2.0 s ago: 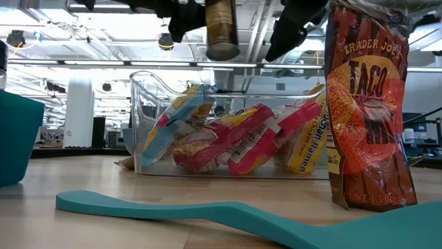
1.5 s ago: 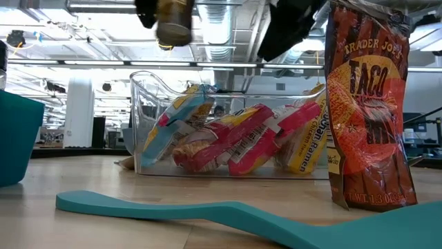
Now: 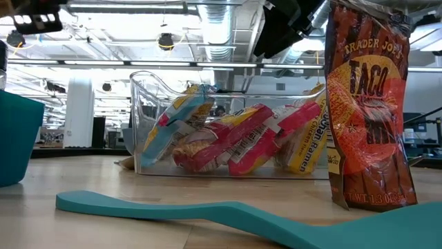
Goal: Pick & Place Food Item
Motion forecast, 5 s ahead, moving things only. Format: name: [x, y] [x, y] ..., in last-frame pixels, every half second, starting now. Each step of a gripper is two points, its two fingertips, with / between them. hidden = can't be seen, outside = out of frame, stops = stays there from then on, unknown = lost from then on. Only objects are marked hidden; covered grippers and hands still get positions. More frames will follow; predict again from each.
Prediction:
robot's left gripper: [43, 6]/outside outside outside outside outside outside outside outside outside outside outside
robot's right gripper: [256, 55]/[266, 57] [255, 53]/[265, 56] [252, 51]/[263, 55] [249, 48]/[260, 52] [249, 48]/[260, 52] [248, 48]/[259, 52] [247, 47]/[258, 51] [247, 47]/[258, 51] [247, 47]/[258, 51] [244, 44]/[256, 49] [235, 31]/[244, 39]

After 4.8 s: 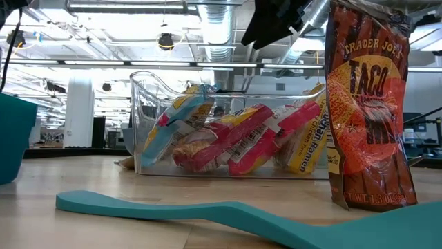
robot's right gripper: [244, 43]/[254, 47] [234, 31]/[236, 38] [264, 29]/[264, 31] [304, 21]/[304, 22] [323, 39]/[323, 39] stops

